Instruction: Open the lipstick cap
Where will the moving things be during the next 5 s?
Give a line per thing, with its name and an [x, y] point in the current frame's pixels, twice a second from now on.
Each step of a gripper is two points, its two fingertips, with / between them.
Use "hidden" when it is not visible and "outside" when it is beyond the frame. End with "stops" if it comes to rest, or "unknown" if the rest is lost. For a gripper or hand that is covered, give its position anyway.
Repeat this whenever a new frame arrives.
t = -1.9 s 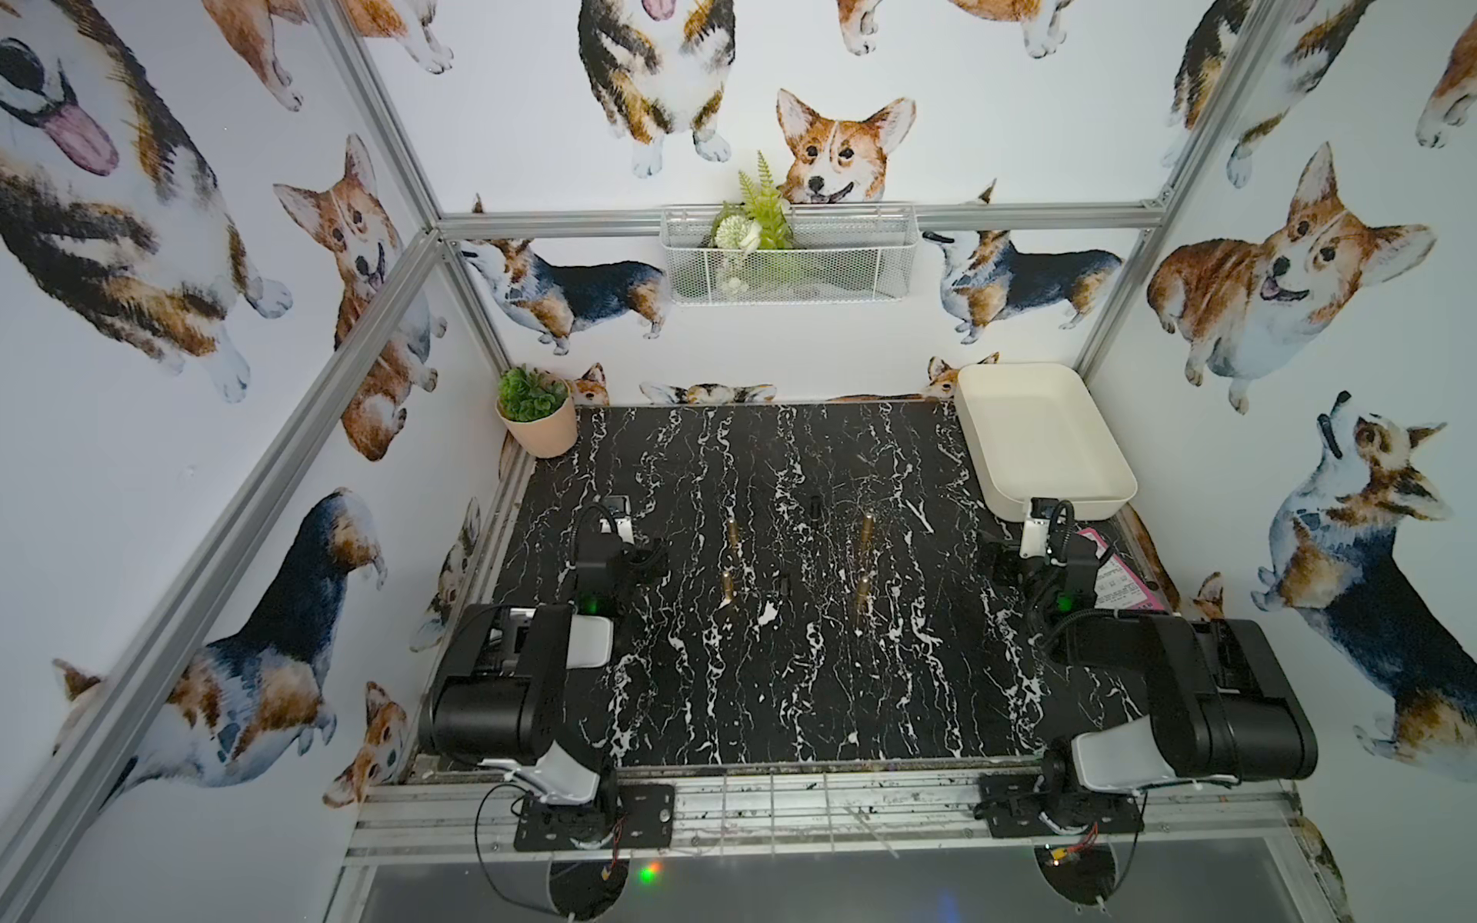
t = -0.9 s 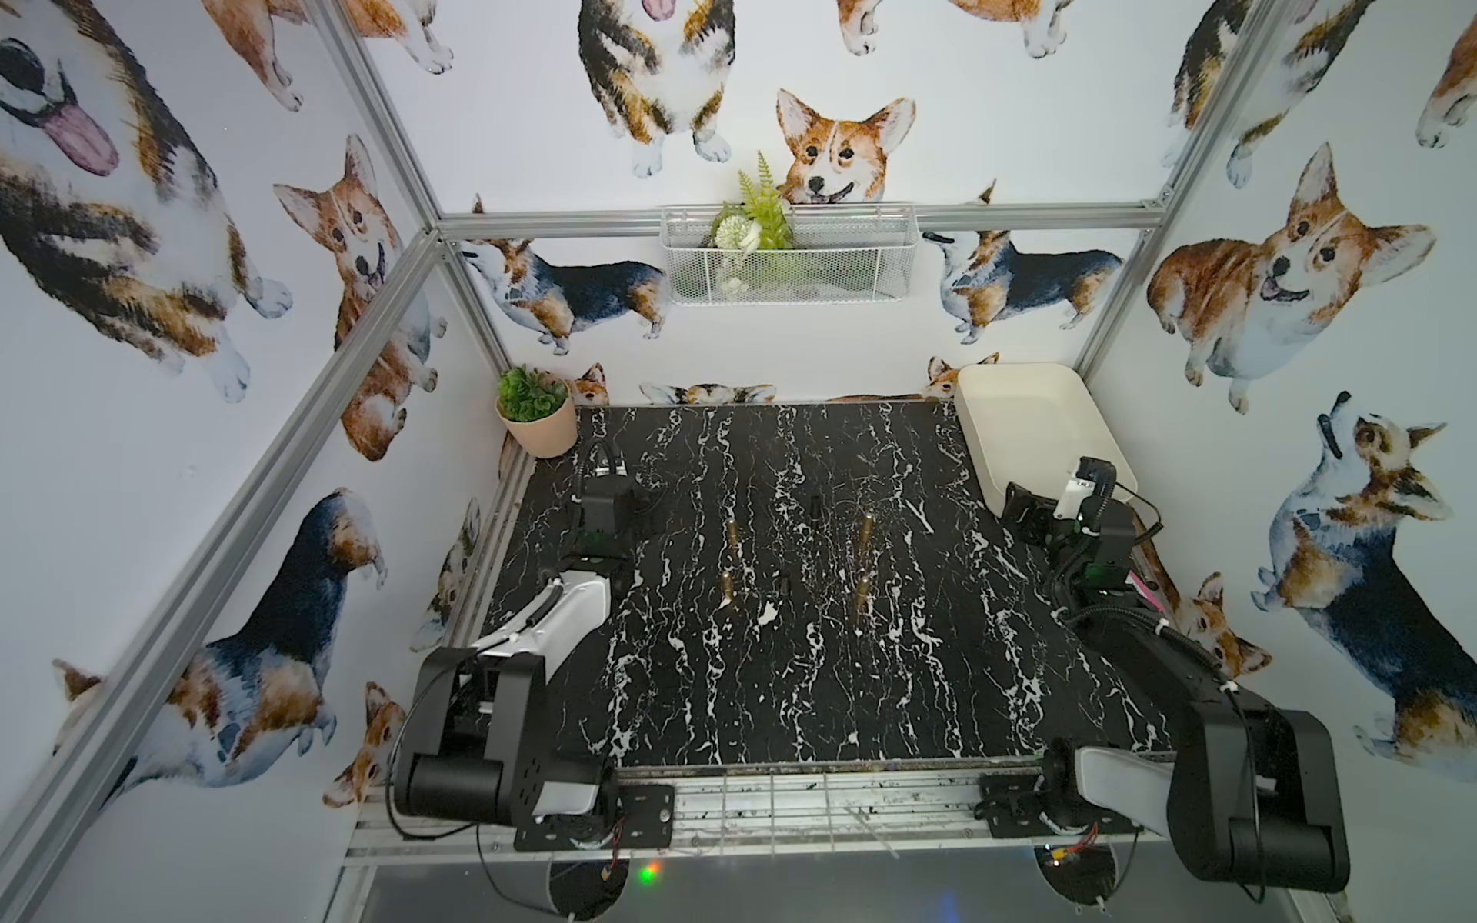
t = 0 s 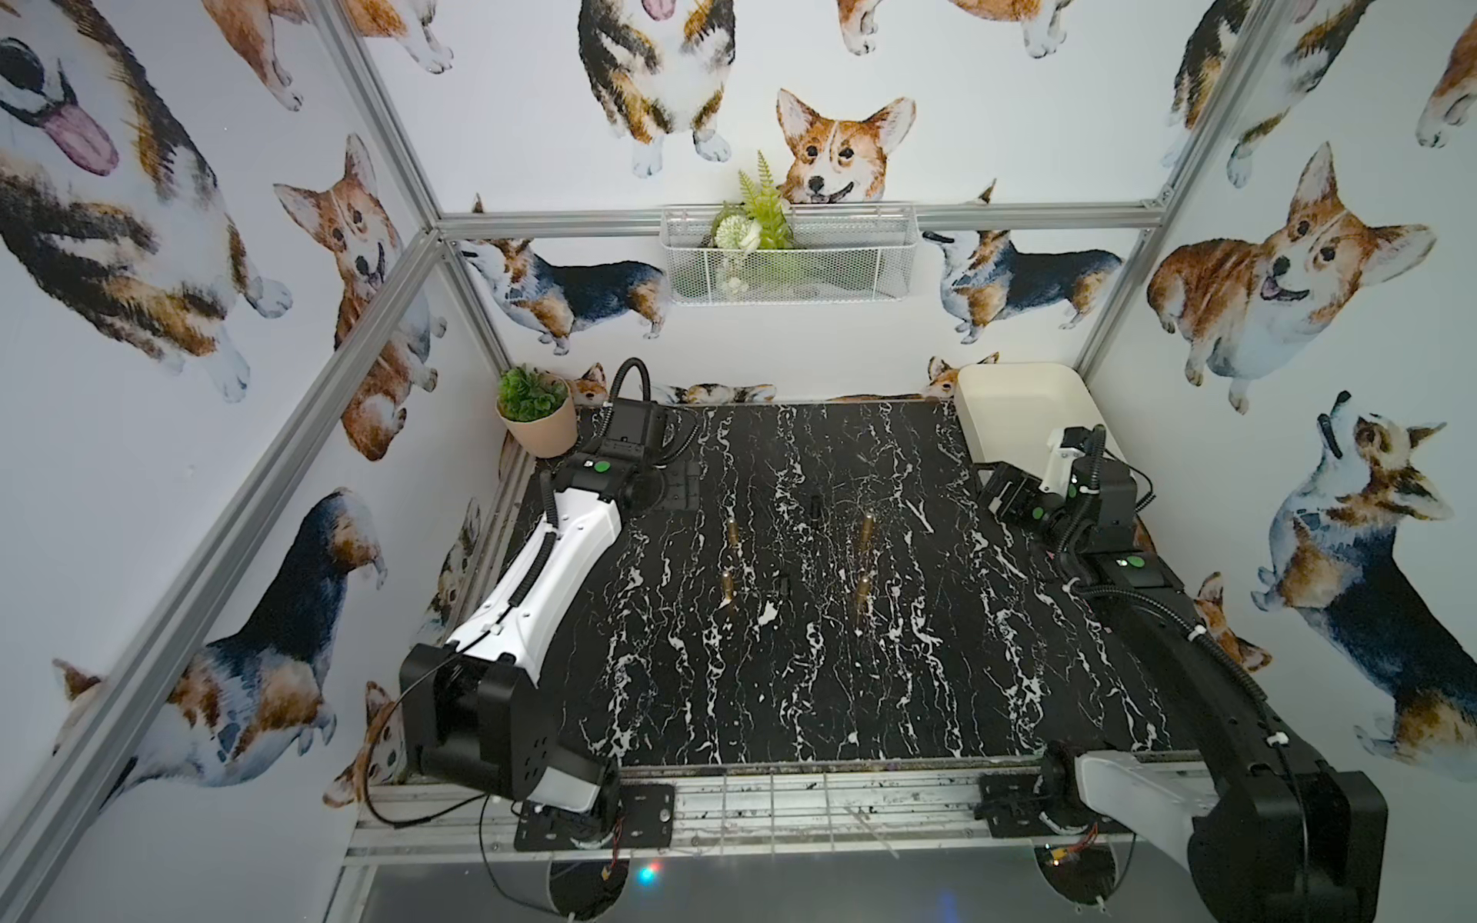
gold lipstick cap: [732, 528] [732, 528] [732, 528] [732, 528] [732, 528] [732, 528] [731, 527] [731, 519] [741, 496] [759, 510] [777, 524]
gold lipstick body: [732, 538] [732, 538] [732, 538] [732, 538] [732, 538] [732, 538] [731, 537] [732, 528] [743, 505] [764, 518] [784, 530]
left gripper: [667, 501]/[699, 498] [692, 504]/[724, 503] [704, 509]/[737, 509] [708, 514]/[741, 514] [712, 519]/[746, 519] [717, 524]/[746, 524] [722, 523]/[738, 523] [724, 515]/[740, 514] [732, 491]/[748, 489] [750, 507]/[763, 502] [768, 523]/[779, 514]
right gripper: [967, 494]/[976, 466] [944, 512]/[953, 484] [931, 523]/[940, 496] [925, 529]/[933, 503] [919, 535]/[926, 509] [916, 538]/[923, 512] [916, 537]/[923, 512] [911, 536]/[917, 510] [884, 540]/[886, 512] [857, 547]/[863, 520] [829, 553]/[840, 527]

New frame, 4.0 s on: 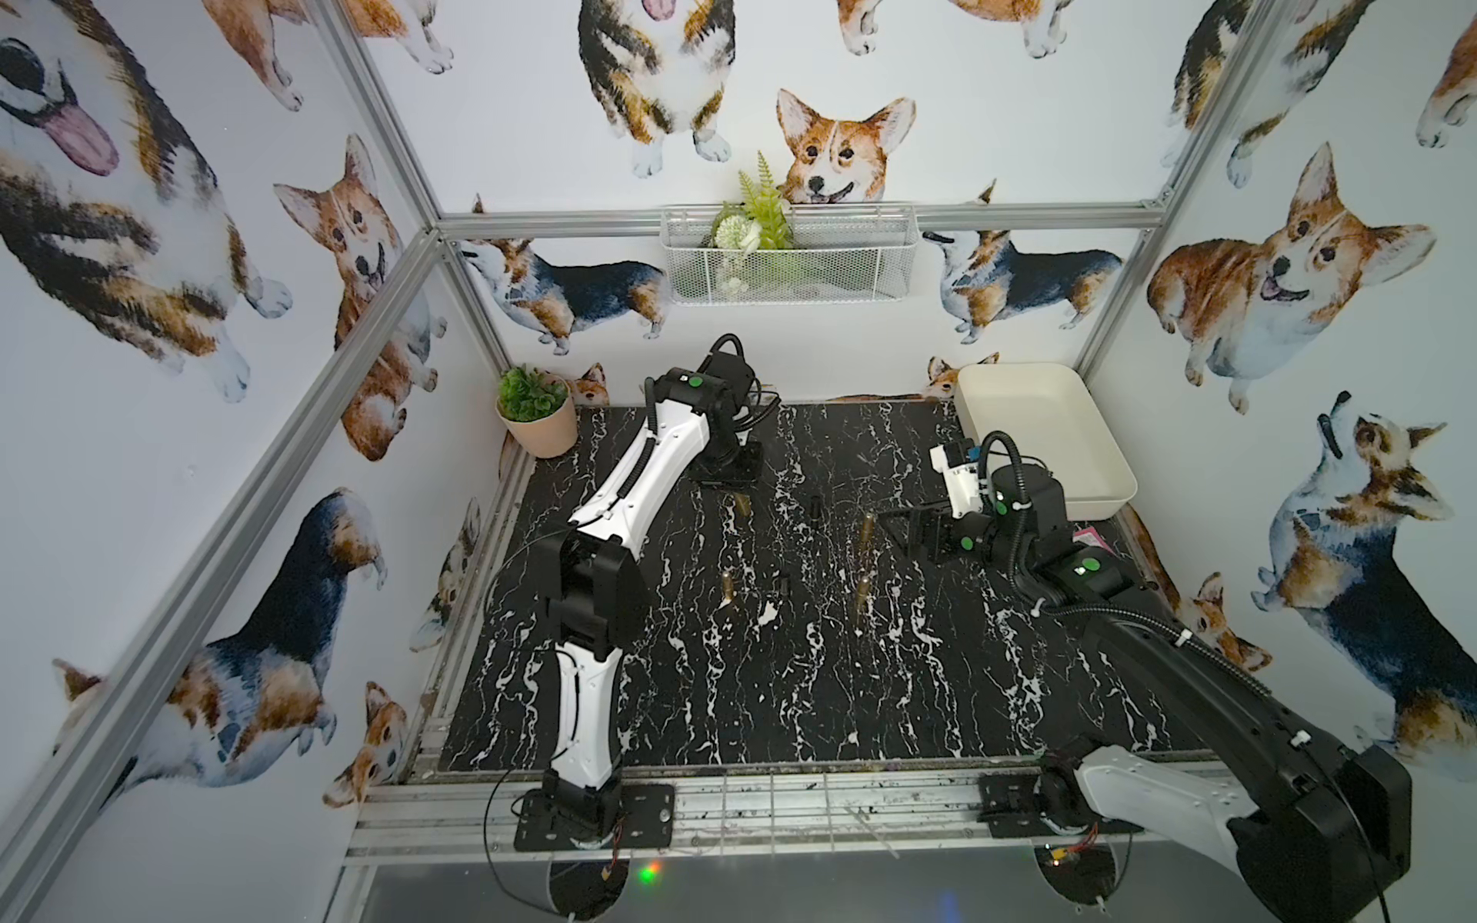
gold lipstick cap: [741, 496] [759, 510] [777, 524] [792, 535] [793, 534] [794, 533] [796, 531] [795, 529] [769, 514] [736, 495] [705, 504]
gold lipstick body: [743, 505] [764, 518] [784, 530] [801, 540] [804, 538] [805, 538] [805, 538] [805, 538] [814, 538] [826, 538] [836, 534]
left gripper: [732, 491]/[748, 489] [750, 507]/[763, 502] [768, 523]/[779, 514] [783, 535]/[792, 524] [784, 535]/[793, 524] [785, 535]/[794, 524] [786, 534]/[797, 522] [787, 531]/[798, 520] [762, 515]/[775, 506] [727, 493]/[743, 488] [698, 498]/[714, 497]
right gripper: [884, 540]/[886, 512] [857, 547]/[863, 520] [829, 553]/[840, 527] [807, 558]/[821, 533] [806, 555]/[820, 533] [808, 549]/[817, 535] [808, 551]/[819, 539] [809, 551]/[821, 540] [817, 552]/[829, 542] [827, 554]/[840, 544] [836, 550]/[850, 541]

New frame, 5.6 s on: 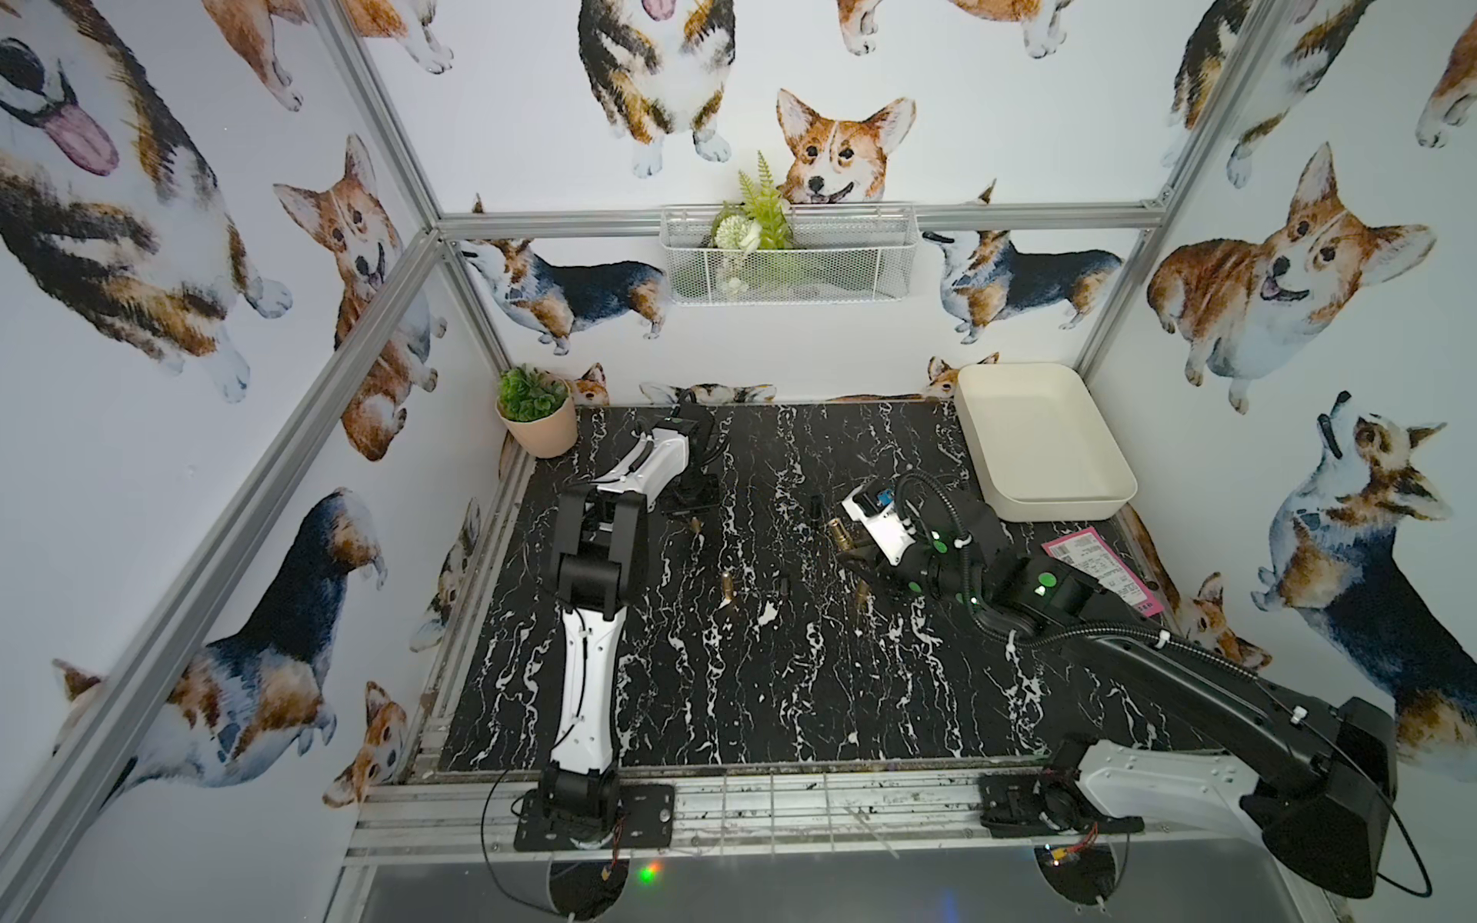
left gripper: [688, 519]/[704, 519] [686, 521]/[706, 521] [682, 516]/[712, 516] [705, 500]/[739, 494] [777, 515]/[797, 492] [812, 532]/[828, 510] [815, 536]/[832, 517] [817, 538]/[832, 525] stops

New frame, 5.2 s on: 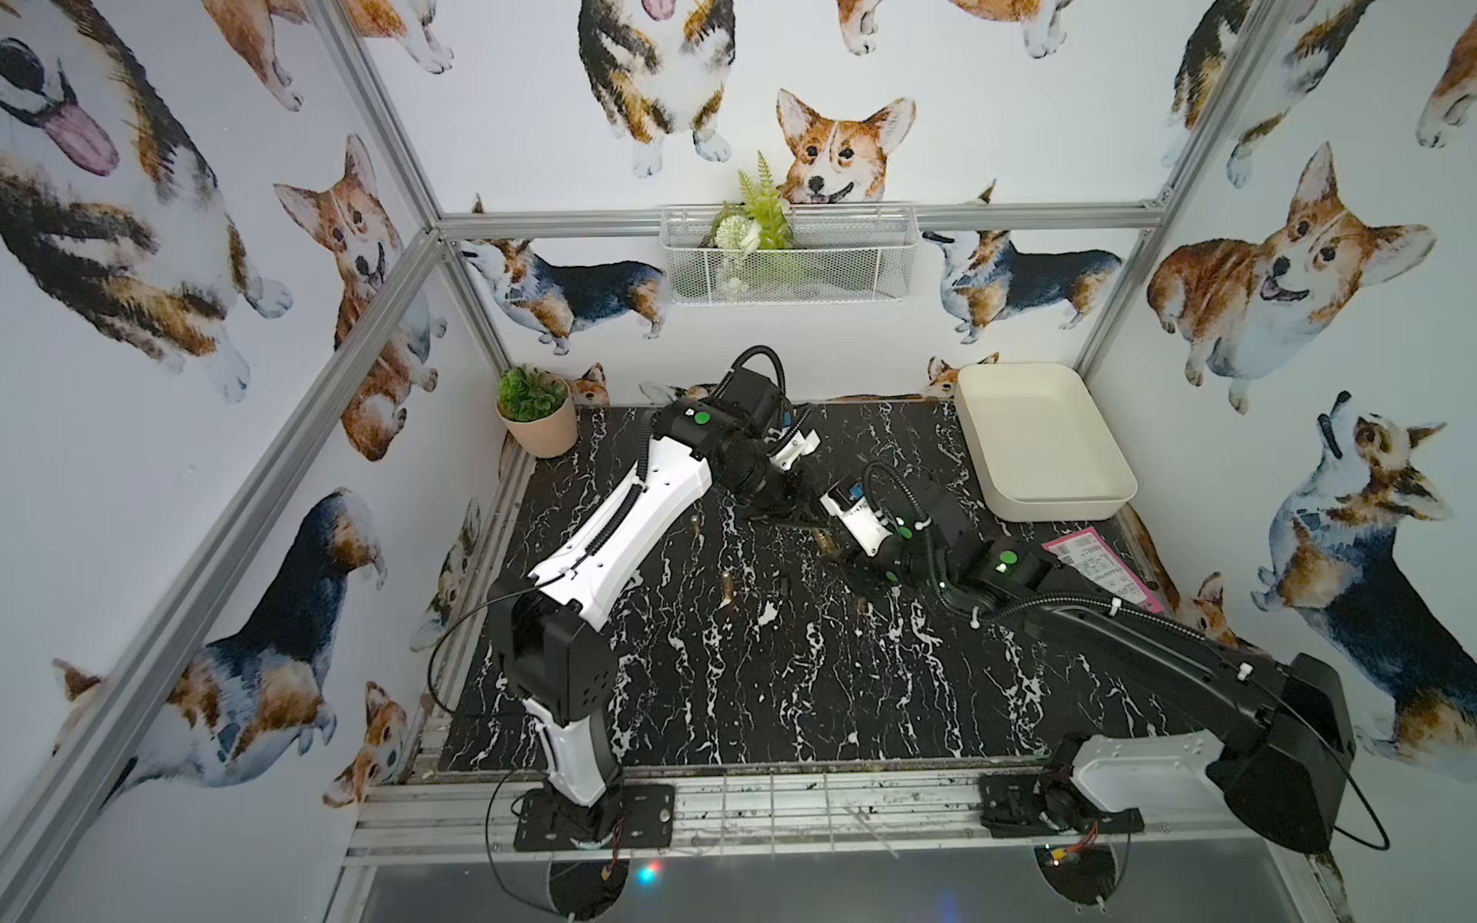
gold lipstick body: [824, 540] [792, 503] [763, 512] [740, 520] [733, 523] [726, 526] [728, 526] [729, 526] hidden hidden hidden
left gripper: [812, 535]/[824, 526] [780, 496]/[794, 489] [754, 504]/[769, 500] [733, 510]/[749, 510] [726, 511]/[742, 511] [719, 512]/[735, 512] [720, 516]/[739, 516] stops
right gripper: [831, 563]/[854, 540] [856, 570]/[877, 547] [881, 580]/[900, 556] [897, 589]/[915, 563] [893, 590]/[912, 564] stops

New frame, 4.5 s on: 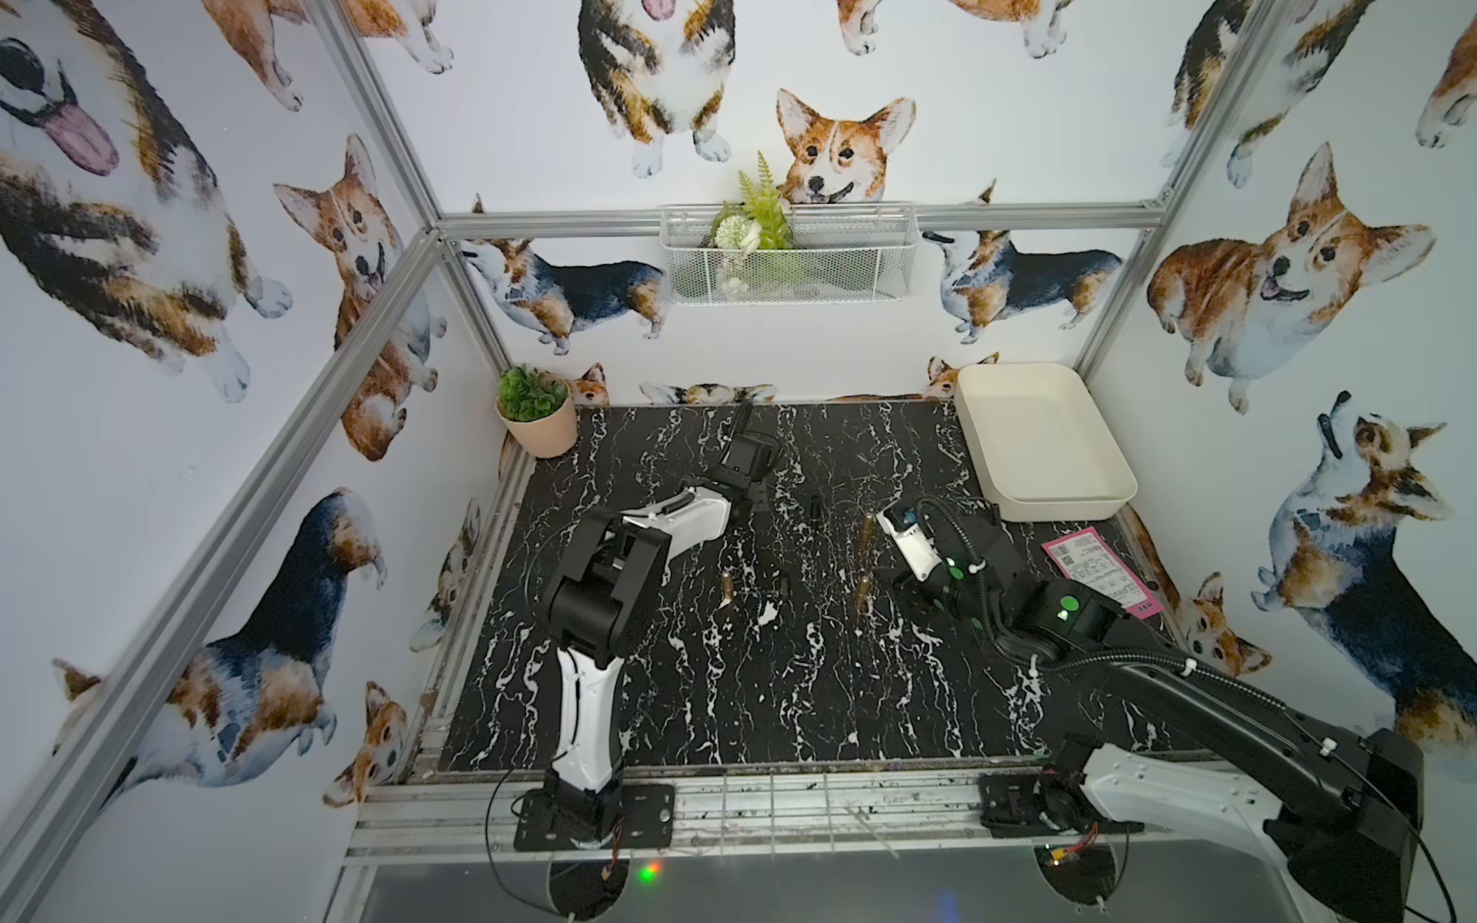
left gripper: [729, 515]/[748, 515] [729, 516]/[750, 516] [729, 517]/[752, 517] [734, 499]/[765, 499] [759, 455]/[794, 455] [781, 478]/[814, 478] [801, 501]/[833, 501] [804, 503]/[830, 503] [808, 503]/[824, 503] [806, 496]/[822, 495] [803, 488]/[820, 486]
right gripper: [886, 595]/[905, 570] [886, 595]/[905, 570] [886, 595]/[905, 570] [889, 591]/[906, 565] [902, 568]/[912, 540] stops

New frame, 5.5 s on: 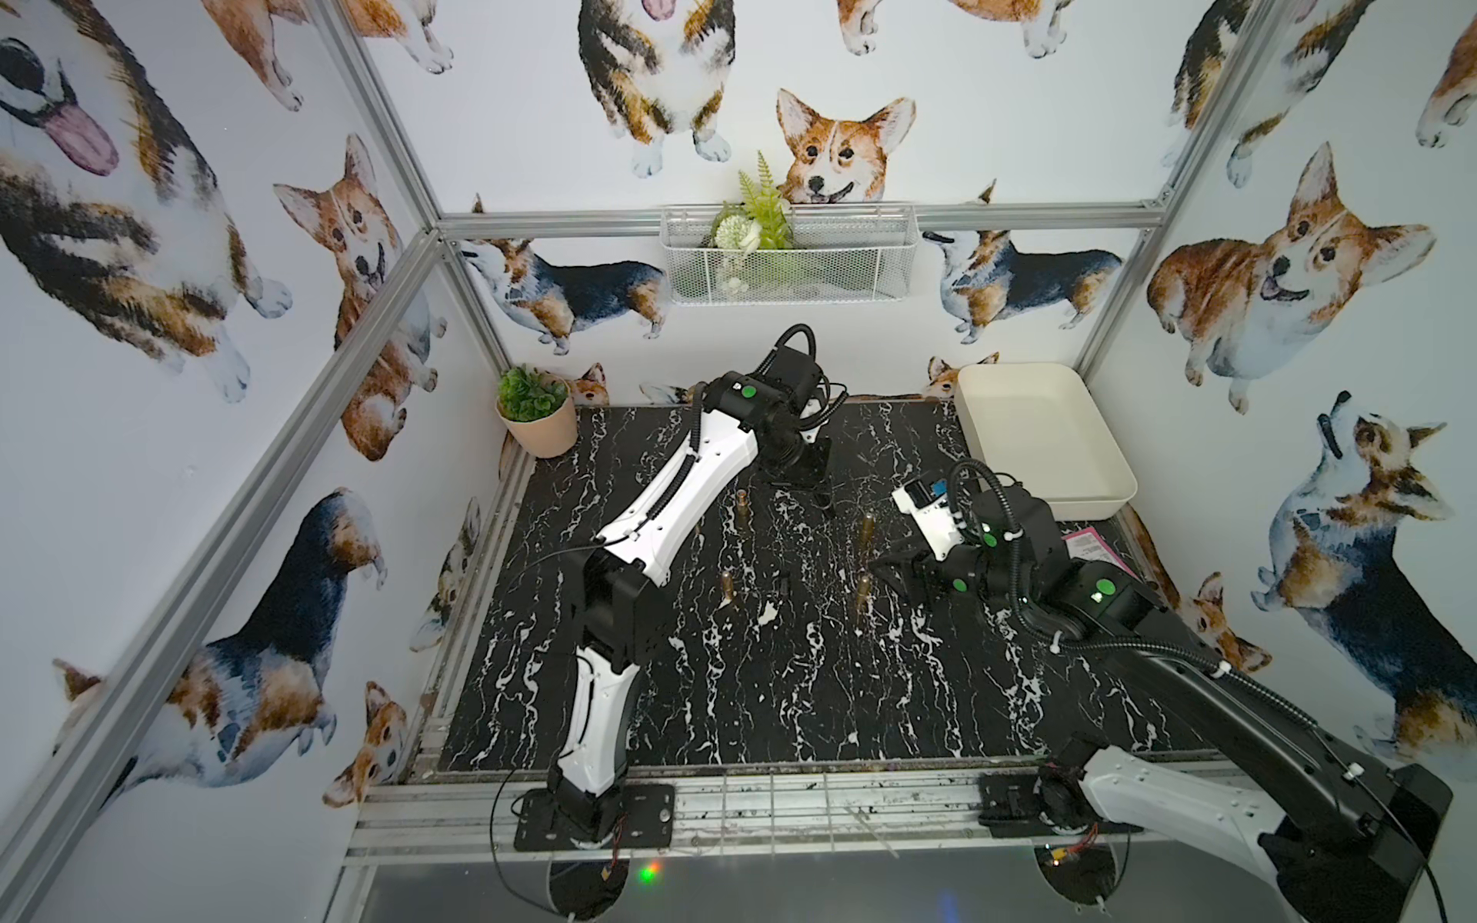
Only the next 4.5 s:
black lipstick cap: [822, 498] [835, 515] [845, 529] [847, 532] [846, 527] [844, 520] [832, 502] [815, 478] [799, 498] [787, 515]
black lipstick body with gold tube: [826, 508] [842, 524] [852, 539] [854, 541] [854, 538] [854, 534] [856, 542] [861, 556] [892, 543] [916, 533]
left gripper: [810, 494]/[826, 489] [823, 511]/[836, 503] [834, 527]/[845, 518] [836, 530]/[848, 521] [836, 524]/[847, 515] [832, 517]/[844, 508] [821, 500]/[834, 491] [805, 475]/[819, 466] [791, 496]/[806, 492] [780, 512]/[796, 512]
right gripper: [872, 575]/[884, 547] [854, 566]/[869, 540] [847, 556]/[863, 534] [849, 555]/[863, 538] [850, 549]/[864, 538] [852, 546]/[865, 534] [856, 555]/[870, 543] [863, 572]/[877, 561] [893, 561]/[906, 550] [916, 551]/[930, 542]

